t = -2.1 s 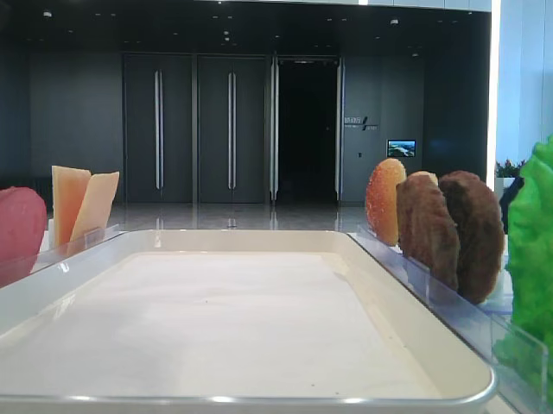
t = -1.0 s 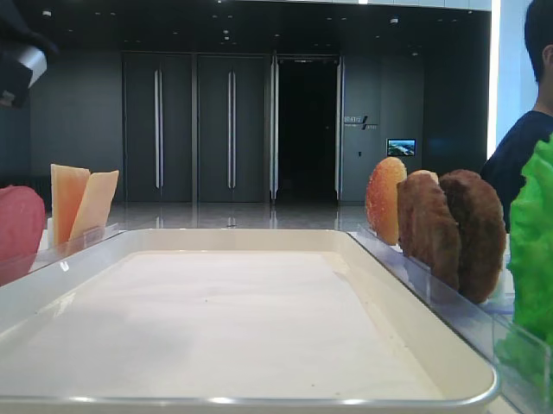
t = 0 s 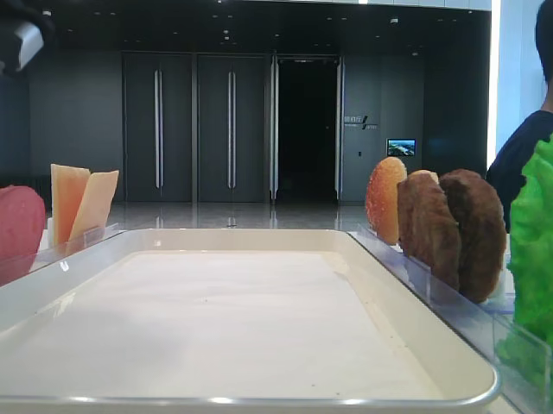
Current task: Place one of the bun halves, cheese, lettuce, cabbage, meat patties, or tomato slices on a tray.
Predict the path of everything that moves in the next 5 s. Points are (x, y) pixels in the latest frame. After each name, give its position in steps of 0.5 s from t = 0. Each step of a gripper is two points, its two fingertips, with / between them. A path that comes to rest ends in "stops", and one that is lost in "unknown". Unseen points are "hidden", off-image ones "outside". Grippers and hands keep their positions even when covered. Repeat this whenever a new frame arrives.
bun half with pale cut face: hidden hidden hidden (92, 141) (175, 166) (216, 235) (238, 279) (225, 286) (197, 321) (184, 343) (184, 343)
robot's left gripper: outside outside outside (47, 122)/(71, 116) (164, 164)/(185, 153) (190, 235)/(210, 224) (213, 270)/(232, 259) (186, 286)/(232, 261) (128, 303)/(223, 258) (4, 265)/(115, 232) outside/(1, 109)

